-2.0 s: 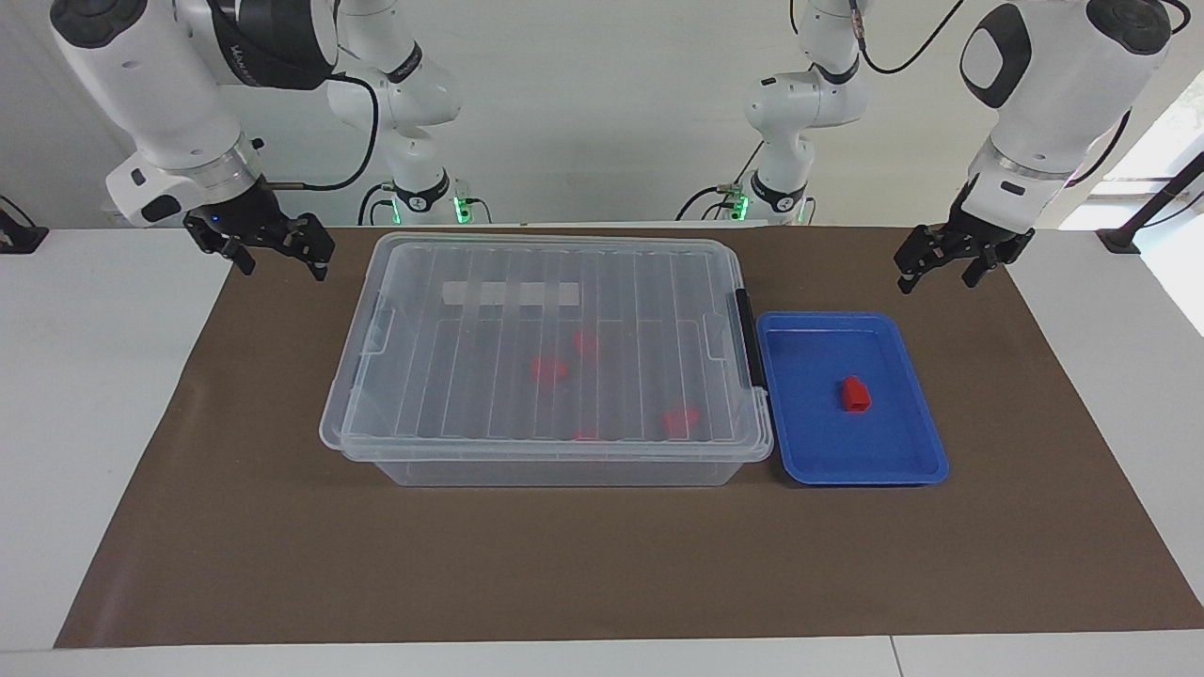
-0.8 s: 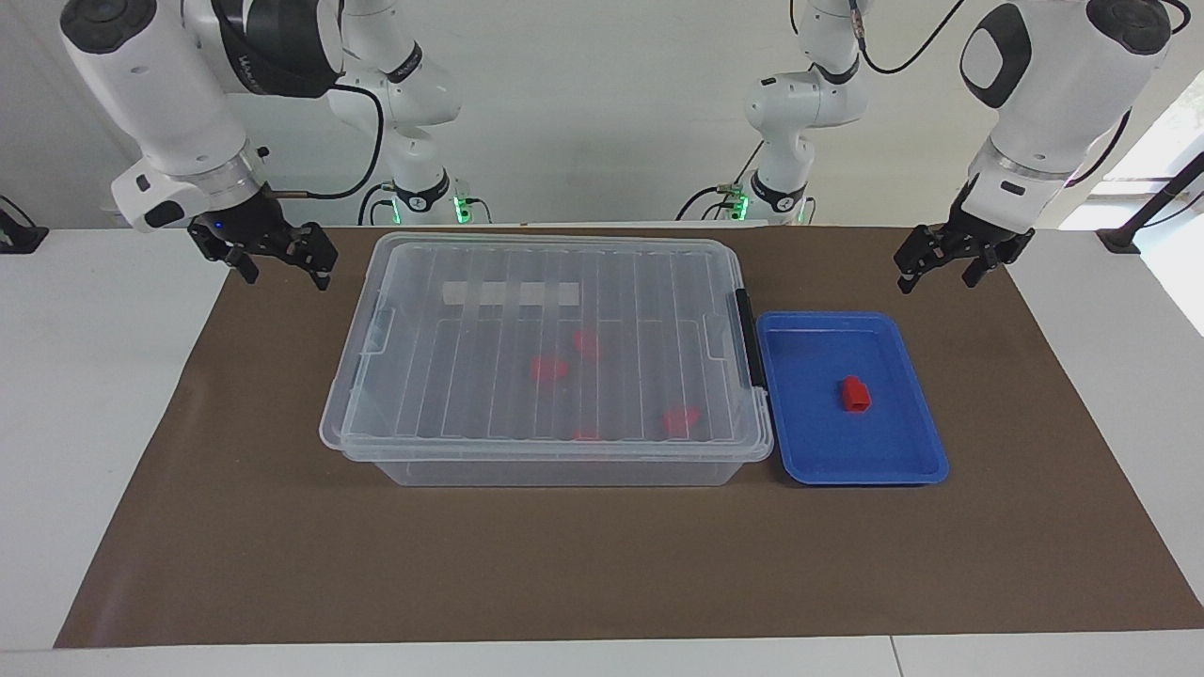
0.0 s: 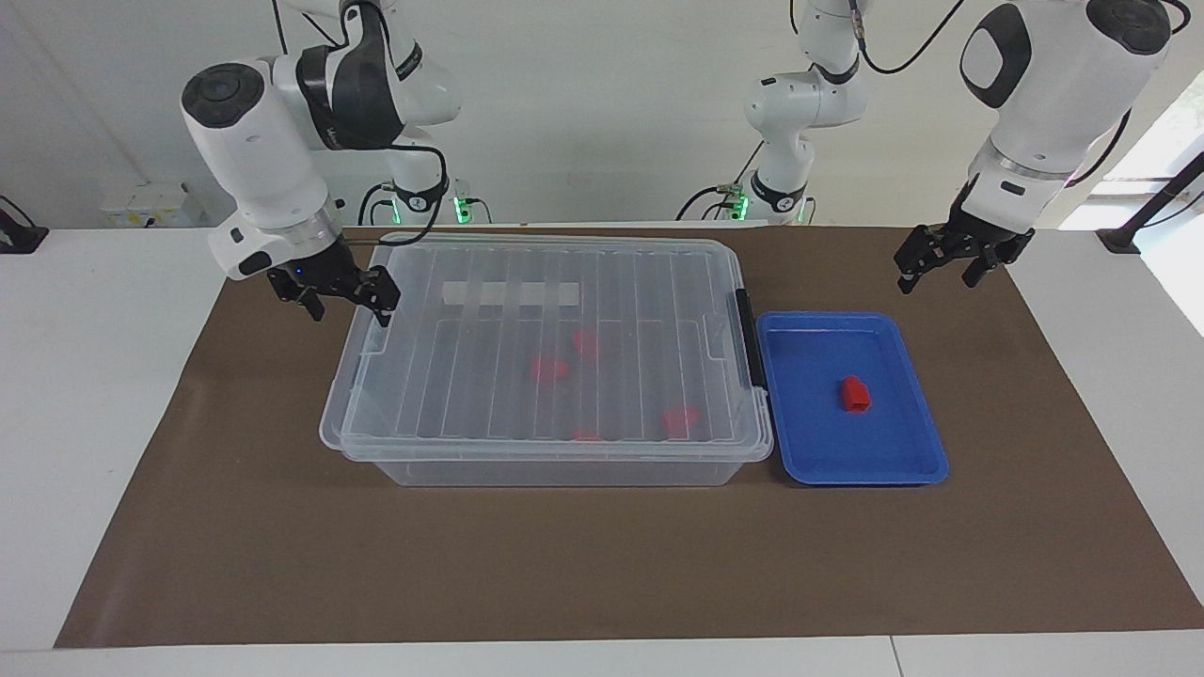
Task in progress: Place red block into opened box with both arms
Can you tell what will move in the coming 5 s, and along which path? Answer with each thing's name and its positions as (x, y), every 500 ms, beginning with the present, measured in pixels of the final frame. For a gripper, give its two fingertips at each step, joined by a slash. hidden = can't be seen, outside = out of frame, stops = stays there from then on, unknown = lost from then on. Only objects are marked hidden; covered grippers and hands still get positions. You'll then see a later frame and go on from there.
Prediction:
clear plastic lid: (547, 342) (547, 342) (547, 342) (529, 342) (504, 342) (474, 342) (453, 341) (437, 340) (425, 340) stops
red block: (856, 393) (856, 393) (856, 393) (856, 393) (856, 393) (856, 393) (856, 393) (856, 393) (856, 393) (868, 379) (885, 351)
robot's left gripper: (911, 287)/(971, 280) (911, 287)/(971, 280) (911, 287)/(971, 280) (911, 287)/(971, 280) (910, 289)/(970, 282) (897, 331)/(953, 324) (862, 380)/(914, 375) (841, 394)/(883, 390) (846, 393)/(863, 392) (857, 380)/(876, 378) (856, 325)/(877, 322)
robot's right gripper: (330, 325)/(390, 331) (333, 326)/(391, 330) (318, 326)/(375, 328) (298, 326)/(355, 327) (267, 325)/(325, 324) (236, 323)/(295, 321) (215, 322)/(274, 319) (202, 321)/(262, 317) (191, 318)/(251, 314) stops

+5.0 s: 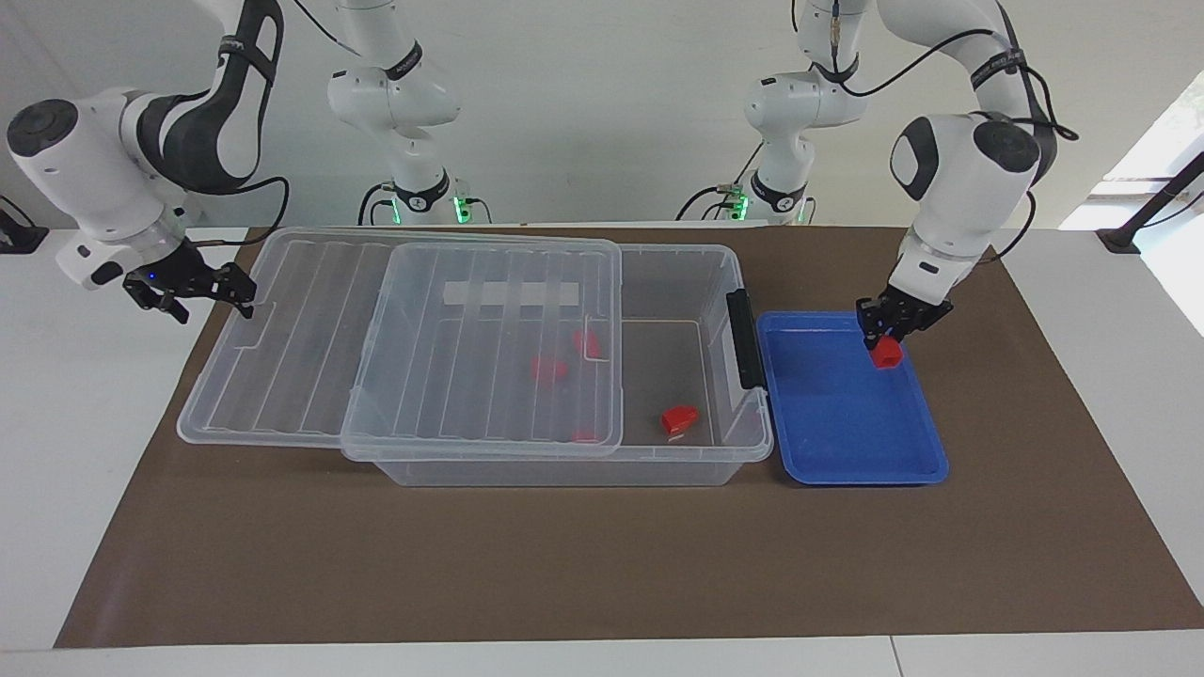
red block: (886, 350) (766, 316) (697, 316) (670, 340) (664, 348) stops
robot's left gripper: (850, 324)/(871, 321) (735, 311)/(755, 308) (673, 319)/(692, 316) (657, 341)/(675, 337) (651, 349)/(668, 346) (643, 355)/(668, 351) (641, 338)/(689, 329) (664, 294)/(714, 284) (741, 300)/(793, 290) (838, 317)/(893, 309) (884, 326)/(938, 315)
robot's right gripper: (181, 317)/(241, 313) (176, 316)/(237, 312) (179, 304)/(246, 298) (215, 286)/(284, 282) (216, 282)/(285, 279) (216, 280)/(285, 278) (209, 284)/(278, 282) (198, 307)/(227, 307) (184, 318)/(185, 318) (205, 328)/(206, 328) (231, 333)/(231, 333)

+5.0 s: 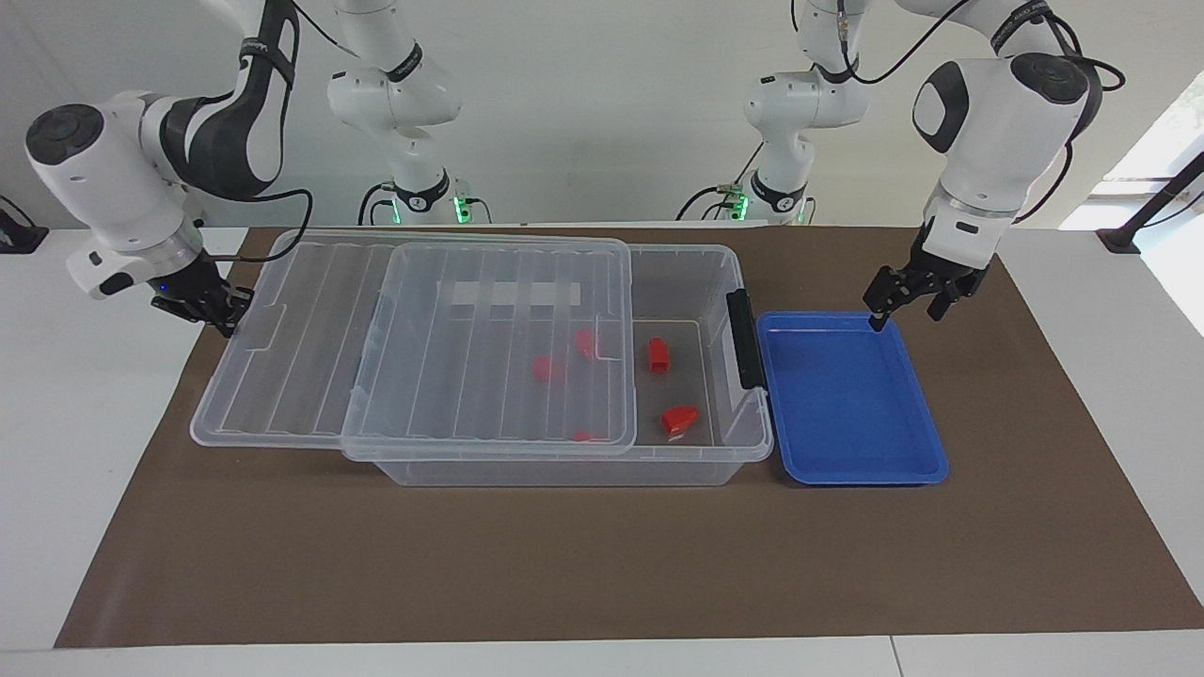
clear plastic lid: (433, 340) (452, 342) (495, 342) (506, 342) (529, 342) (532, 342) (538, 342) stops
robot's left gripper: (881, 327)/(935, 315) (903, 313)/(958, 302) (906, 302)/(962, 291) (905, 302)/(961, 291) (905, 301)/(961, 290) (902, 294)/(959, 283) (904, 284)/(965, 278) stops
robot's right gripper: (228, 332)/(228, 332) (259, 337)/(260, 337) (293, 339)/(293, 339) (310, 338)/(310, 338) (327, 338)/(327, 338) (331, 337)/(331, 338) (337, 337)/(338, 337) (347, 337)/(347, 337) (345, 335)/(346, 335) (319, 304)/(320, 304) (276, 261)/(301, 266)

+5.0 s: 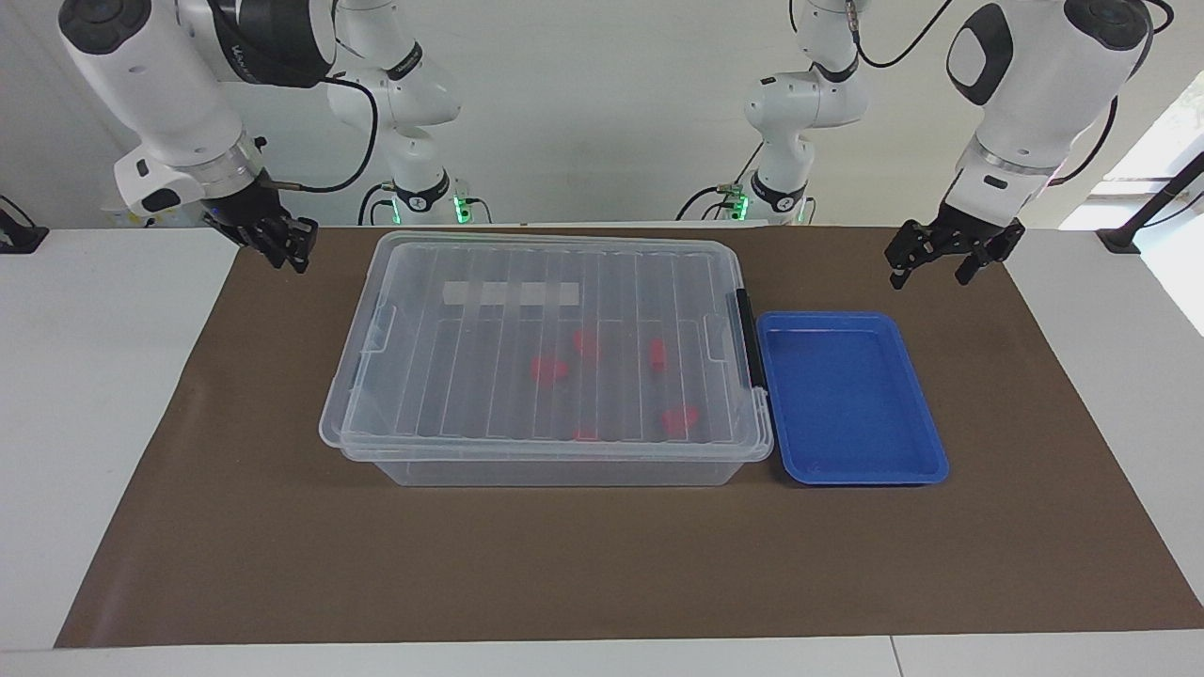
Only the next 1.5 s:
robot's right gripper: (280, 262)/(300, 266) (239, 257)/(305, 263) stops

